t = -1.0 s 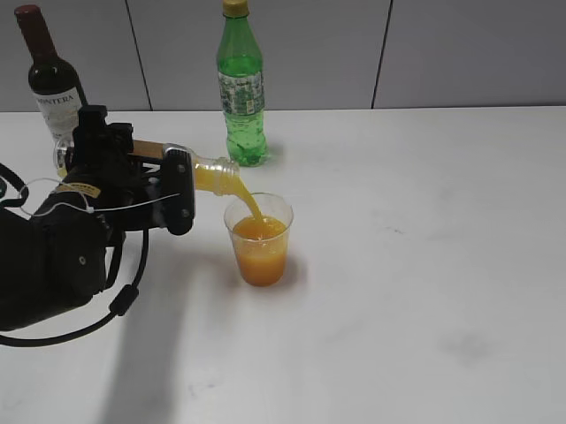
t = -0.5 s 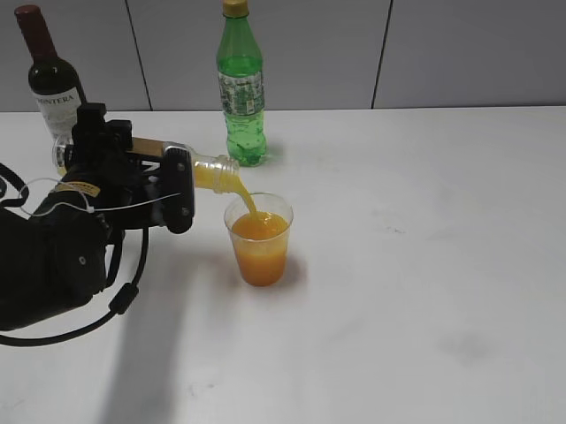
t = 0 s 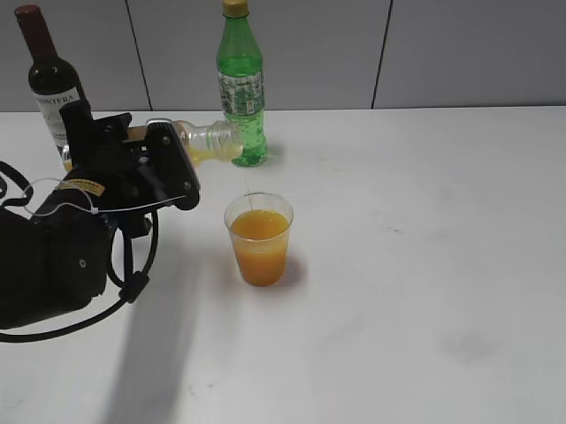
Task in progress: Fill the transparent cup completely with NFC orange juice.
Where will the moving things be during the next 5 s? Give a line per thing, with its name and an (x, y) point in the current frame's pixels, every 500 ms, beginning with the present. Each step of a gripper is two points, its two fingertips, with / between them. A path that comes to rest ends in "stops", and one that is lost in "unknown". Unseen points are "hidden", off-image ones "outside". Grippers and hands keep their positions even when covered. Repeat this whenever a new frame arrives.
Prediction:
NFC orange juice bottle: (148, 148) (136, 132) (96, 115) (90, 107) (104, 110) (123, 117) (142, 124) (147, 125) stops
robot's left gripper: (126, 120)/(142, 157) (119, 125)/(157, 149) (101, 124)/(142, 132) (104, 118)/(135, 129) (138, 112)/(165, 124) (150, 119)/(175, 131) (159, 133)/(183, 145) (157, 131)/(188, 148) (139, 80)/(178, 99) outside/(144, 4) outside

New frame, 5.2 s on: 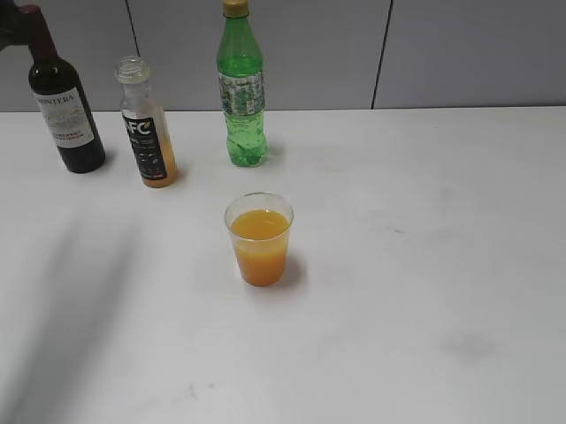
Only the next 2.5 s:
robot's left gripper: outside/(22, 28) outside outside outside outside outside

